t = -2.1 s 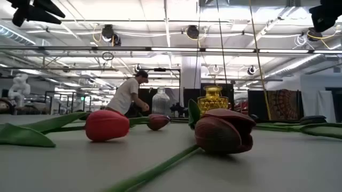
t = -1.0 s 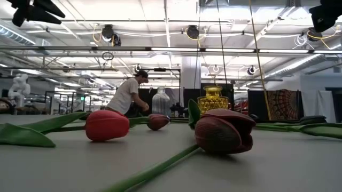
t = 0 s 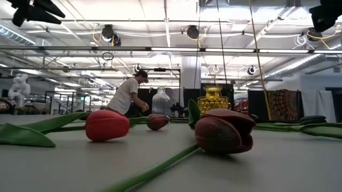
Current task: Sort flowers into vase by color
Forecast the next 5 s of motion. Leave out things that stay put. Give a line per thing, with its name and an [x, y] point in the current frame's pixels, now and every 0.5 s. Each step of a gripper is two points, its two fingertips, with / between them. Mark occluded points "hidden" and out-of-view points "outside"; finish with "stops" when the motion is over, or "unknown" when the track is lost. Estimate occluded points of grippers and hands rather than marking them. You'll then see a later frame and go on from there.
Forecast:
robot's left gripper: [62, 24]/[66, 18] [62, 24]/[66, 18] [62, 24]/[66, 18] [62, 24]/[66, 18] [62, 24]/[66, 18] [62, 24]/[66, 18] [63, 23]/[66, 17] [63, 23]/[66, 16] [66, 17]/[69, 9] [71, 9]/outside [78, 14]/[80, 5]
robot's right gripper: [323, 2]/[312, 11] [324, 1]/[312, 10] outside/[318, 4] outside outside outside outside outside [219, 0]/[223, 7] [217, 40]/[222, 44] [215, 73]/[219, 75]

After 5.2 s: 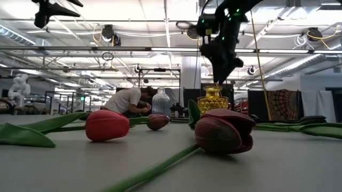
robot's left gripper: [81, 17]/[84, 8] [87, 22]/[90, 13] stops
robot's right gripper: [215, 85]/[219, 86] [213, 105]/[219, 104] [213, 111]/[218, 111] [212, 117]/[218, 117] [211, 117]/[218, 117] [213, 122]/[220, 121] [212, 126]/[219, 126] [212, 128]/[219, 127] [215, 128]/[216, 128] [217, 128]/[217, 128] [223, 121]/[223, 121]

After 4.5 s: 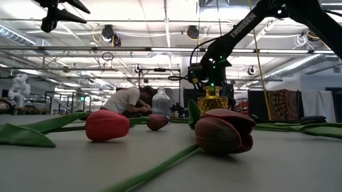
red tulip with green stem: hidden hidden [227, 104] [233, 82] [244, 51] [245, 26] [248, 8] hidden hidden hidden [278, 4]
robot's left gripper: [87, 23]/[91, 14] [87, 23]/[91, 14] [87, 24]/[91, 15] [87, 24]/[91, 15] [90, 18]/[93, 8] [110, 4]/outside [124, 7]/outside [126, 7]/outside [129, 3]/outside outside outside
robot's right gripper: [217, 128]/[217, 128] [223, 121]/[223, 121] [220, 106]/[220, 106] [227, 86]/[228, 86] [240, 54]/[240, 54] [236, 29]/[236, 29] [226, 9]/[226, 9] outside outside outside [281, 9]/[281, 9]

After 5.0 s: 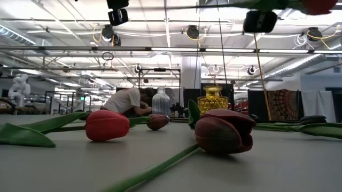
red tulip with green stem: [278, 4] [264, 7] [249, 9] [235, 12] [231, 12] [227, 10] [224, 9] [221, 7] [220, 7] stops
robot's left gripper: outside outside outside outside outside [150, 10]/outside [148, 6]/outside [148, 11]/outside [148, 9]/outside [147, 4]/[147, 3] [147, 4]/[147, 4]
robot's right gripper: [281, 9]/[281, 9] outside [229, 3]/[229, 3] [240, 17]/[240, 17] [235, 17]/[235, 17] [231, 16]/[231, 16] [227, 15]/[227, 15] [222, 12]/[222, 12] stops

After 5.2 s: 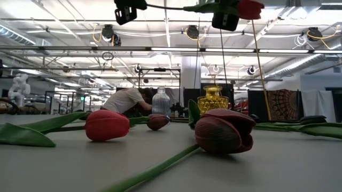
red tulip with green stem: [216, 7] [200, 28] [201, 34] [192, 31] hidden hidden hidden hidden hidden hidden hidden
robot's left gripper: [143, 7]/[143, 7] [139, 11]/[139, 11] [141, 14]/[141, 14] [140, 3]/[140, 3] outside outside outside outside outside outside outside
robot's right gripper: [221, 9]/[220, 15] outside outside/[201, 4] outside outside outside outside outside outside outside outside

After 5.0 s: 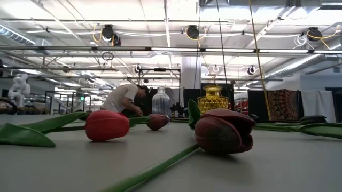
red tulip with green stem: hidden hidden hidden hidden hidden hidden hidden [229, 16] [226, 19] [222, 22] [220, 24]
robot's right gripper: outside outside outside outside outside outside outside outside [218, 4]/[218, 4] [215, 12]/[215, 12] [211, 18]/[211, 18]

